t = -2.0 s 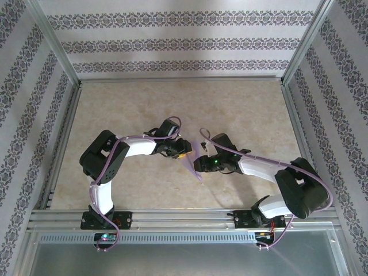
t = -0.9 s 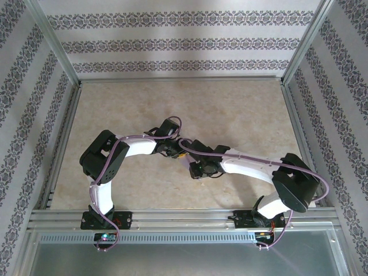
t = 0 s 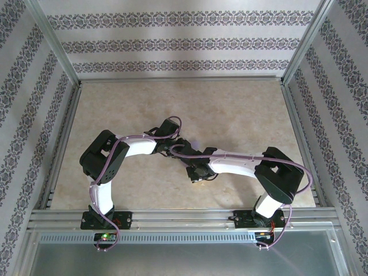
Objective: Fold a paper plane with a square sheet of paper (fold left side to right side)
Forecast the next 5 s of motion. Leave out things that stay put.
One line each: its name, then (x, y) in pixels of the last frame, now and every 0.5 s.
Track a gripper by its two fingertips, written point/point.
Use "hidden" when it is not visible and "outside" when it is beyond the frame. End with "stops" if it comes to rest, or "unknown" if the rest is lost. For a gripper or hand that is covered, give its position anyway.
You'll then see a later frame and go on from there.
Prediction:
robot's right gripper: (196, 176)/(199, 176) (197, 176)/(199, 176) (197, 177)/(199, 176) (196, 177)/(200, 176) (197, 179)/(200, 178) (198, 179)/(200, 179) (198, 179)/(200, 179) (193, 169)/(200, 167) (194, 161)/(201, 161) (191, 159)/(196, 159) (194, 160)/(195, 160)

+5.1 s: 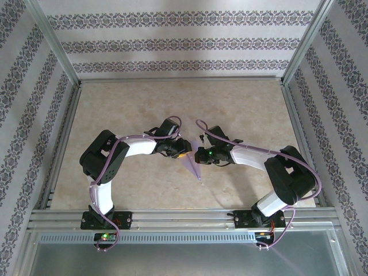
robot's left gripper: (186, 154)/(191, 151) (186, 154)/(191, 151) (186, 154)/(191, 151) (186, 154)/(191, 151) (186, 152)/(192, 150) (189, 145)/(190, 145) (191, 152)/(191, 152) stops
robot's right gripper: (196, 159)/(196, 160) (198, 160)/(198, 160) (198, 160)/(199, 160) (199, 160)/(200, 160) (198, 160)/(198, 160) (197, 160)/(198, 160) (198, 160)/(198, 160) (197, 159)/(198, 159) (197, 154)/(201, 154) (195, 163)/(195, 163) (192, 169)/(192, 169)

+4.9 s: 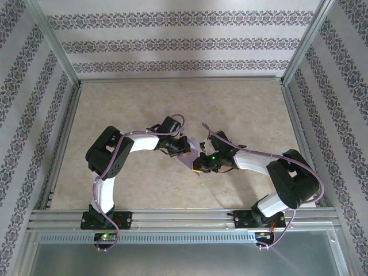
robot's right gripper: (192, 169)/(193, 169) (193, 172)/(193, 172) (193, 173)/(193, 173) (193, 174)/(194, 175) (195, 175)/(195, 175) (195, 175)/(195, 175) (198, 179)/(198, 179) (198, 168)/(198, 168) stops

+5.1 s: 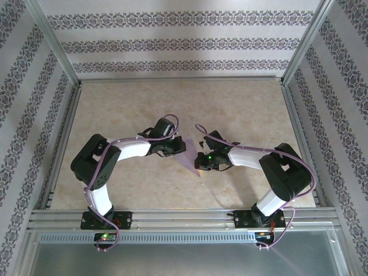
robot's left gripper: (185, 150)/(186, 150) (193, 156)/(193, 156) (192, 157)/(192, 157) (190, 154)/(190, 154) (185, 143)/(185, 143) (178, 135)/(178, 135) (182, 139)/(182, 139) (189, 150)/(189, 150) stops
robot's right gripper: (196, 167)/(196, 167) (196, 167)/(196, 167) (196, 167)/(196, 167) (196, 168)/(196, 168) (195, 166)/(195, 166) (195, 166)/(195, 166) (196, 166)/(196, 166) (196, 166)/(196, 166) (199, 166)/(199, 166) (192, 160)/(193, 160) (190, 160)/(190, 160)

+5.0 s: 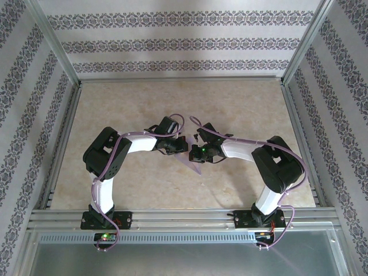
folded purple paper: (187, 153) (187, 153) (187, 153) (187, 153) (187, 153) (187, 153) (187, 153) (187, 150) (191, 132) (186, 122) (180, 122)
robot's left gripper: (187, 150)/(187, 150) (187, 150)/(187, 150) (187, 150)/(187, 150) (187, 151)/(187, 151) (187, 151)/(187, 151) (188, 146)/(192, 145) (169, 140)/(175, 137) (165, 142)/(172, 139) (166, 123)/(172, 120) (174, 116)/(177, 114) (179, 117)/(180, 116)
robot's right gripper: (190, 160)/(190, 160) (191, 162)/(191, 162) (193, 167)/(193, 167) (196, 172)/(196, 172) (201, 178)/(202, 178) (202, 162)/(209, 164) (194, 153)/(200, 155) (194, 152)/(194, 152) (200, 130)/(200, 130) (194, 124)/(194, 124) (188, 125)/(188, 125)

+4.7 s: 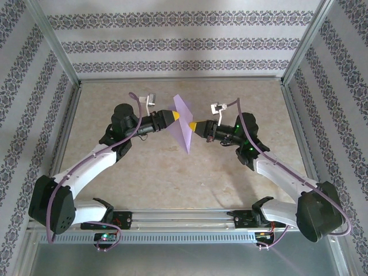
folded purple paper: (181, 122) (179, 122) (178, 121) (181, 120) (183, 120) (185, 124) (191, 139) (194, 150) (195, 155) stops
robot's left gripper: (176, 117)/(179, 115) (179, 116)/(179, 116) (177, 115)/(178, 115) (180, 114)/(180, 114) (181, 115)/(181, 115) (167, 115)/(172, 114) (129, 121)/(139, 118) (122, 125)/(133, 121) (127, 127)/(138, 123) (139, 129)/(150, 125) (165, 145)/(171, 140)
robot's right gripper: (190, 125)/(190, 125) (188, 125)/(188, 124) (193, 126)/(198, 126) (182, 133)/(187, 133) (184, 127)/(186, 127) (189, 129)/(189, 129) (195, 141)/(196, 141) (196, 154)/(196, 152) (190, 167)/(195, 159) (185, 159)/(198, 149) (211, 143)/(229, 144)

